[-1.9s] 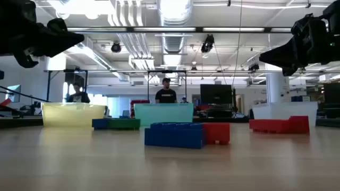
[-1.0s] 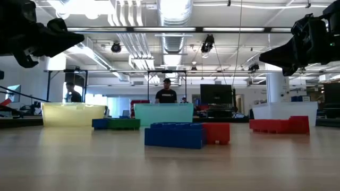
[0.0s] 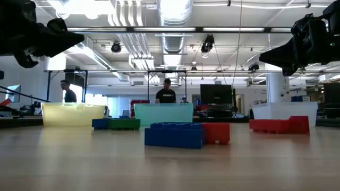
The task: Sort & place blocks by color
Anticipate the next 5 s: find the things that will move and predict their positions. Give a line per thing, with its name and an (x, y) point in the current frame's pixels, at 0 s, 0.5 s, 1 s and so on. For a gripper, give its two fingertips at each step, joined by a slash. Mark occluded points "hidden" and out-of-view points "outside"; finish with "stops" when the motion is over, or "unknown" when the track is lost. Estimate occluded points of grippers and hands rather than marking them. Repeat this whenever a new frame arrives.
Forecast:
robot's left gripper: (83, 43)/(83, 43) (83, 43)/(83, 43) (86, 45)/(86, 45) (86, 45)/(86, 45) (76, 15)/(76, 15) outside (109, 13)/(109, 13) (119, 57)/(119, 57) (99, 92)/(99, 92) (99, 100)/(103, 101) (95, 110)/(112, 111)
robot's right gripper: (263, 62)/(262, 64) (263, 62)/(262, 64) (263, 61)/(262, 64) (263, 61)/(262, 64) (262, 60)/(262, 63) (262, 30)/(261, 34) (262, 29)/(261, 32) (261, 38)/(260, 41) (261, 46)/(260, 49) stops

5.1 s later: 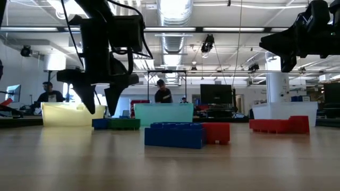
blue block: (104, 124) (102, 124) (100, 124) (98, 124) (107, 106) (151, 60) (168, 67) (167, 99) hidden hidden hidden
robot's left gripper: (93, 111)/(110, 113) (88, 115)/(104, 118) (85, 121)/(99, 124) (86, 123)/(95, 124) (97, 104)/(105, 105) (141, 62)/(145, 61) (161, 69)/(160, 71) (157, 100)/(157, 101) (158, 108)/(157, 110) (162, 92)/(165, 93) (177, 46)/(181, 42)

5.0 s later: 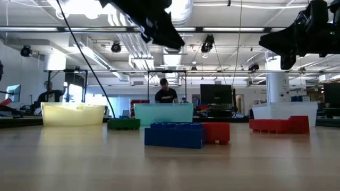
robot's left gripper: (177, 46)/(181, 42) (165, 17)/(168, 9) (162, 19)/(165, 12) (162, 19)/(165, 12) (162, 20)/(165, 13) (162, 19)/(165, 12) (160, 20)/(162, 13) (148, 10)/(149, 2) (143, 6)/outside stops
robot's right gripper: (261, 45)/(260, 48) (261, 22)/(259, 25) (246, 18)/(245, 21) (244, 38)/(244, 41) (250, 56)/(251, 60) (282, 85)/(285, 86) (273, 98)/(278, 99) (263, 113)/(274, 110) (249, 114)/(257, 113) (244, 114)/(250, 114) (246, 119)/(251, 118)

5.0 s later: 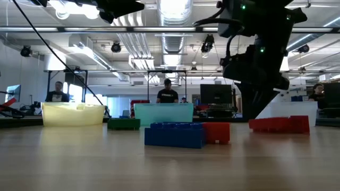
red block: (264, 125) (252, 126) (252, 126) (251, 126) (249, 121) (243, 98) (258, 93) (267, 105) hidden hidden hidden
robot's left gripper: (143, 6)/outside (143, 6)/outside (143, 7)/outside (143, 8)/outside (143, 8)/(143, 0) (143, 9)/(143, 1) (143, 9)/(143, 1) (143, 9)/(143, 1) (143, 9)/(143, 1) (144, 15)/(144, 6) (147, 33)/(149, 21)
robot's right gripper: (246, 119)/(251, 118) (236, 109)/(240, 110) (259, 114)/(249, 110) (253, 123)/(245, 118) (247, 123)/(244, 121) (234, 95)/(234, 93) (250, 87)/(253, 84) (264, 99)/(269, 98) (258, 98)/(269, 95) (241, 79)/(252, 78) (231, 57)/(235, 62)

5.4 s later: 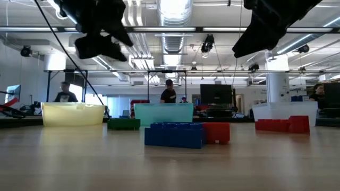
green block: hidden hidden hidden hidden hidden hidden hidden hidden hidden (83, 82) (84, 98)
robot's left gripper: (124, 59)/(129, 47) (58, 72)/(71, 64) outside outside outside outside outside outside (80, 82)/(85, 82) (87, 82)/(93, 83) (84, 99)/(89, 100)
robot's right gripper: (235, 49)/(236, 54) (229, 34)/(229, 38) (231, 35)/(229, 39) (232, 40)/(231, 43) (234, 45)/(233, 48) stops

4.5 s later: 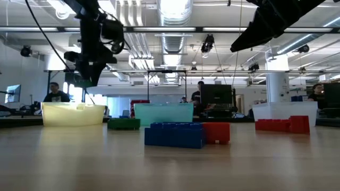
green block: (83, 83) (84, 99) (84, 108) hidden hidden hidden hidden hidden hidden hidden hidden
robot's left gripper: (88, 83)/(93, 84) (83, 100)/(88, 102) (79, 108)/(87, 111) (90, 91)/(98, 93) (111, 58)/(118, 58) (137, 33)/(144, 30) (132, 41)/(139, 42) (130, 44)/(137, 45) stops
robot's right gripper: (234, 45)/(233, 48) (235, 46)/(233, 48) (235, 46)/(233, 48) (234, 45)/(233, 49) (244, 59)/(250, 67) (260, 92)/(270, 94) (272, 98)/(283, 97) (266, 106)/(275, 103) (273, 117)/(281, 113) (270, 120)/(279, 116) (262, 124)/(269, 121)

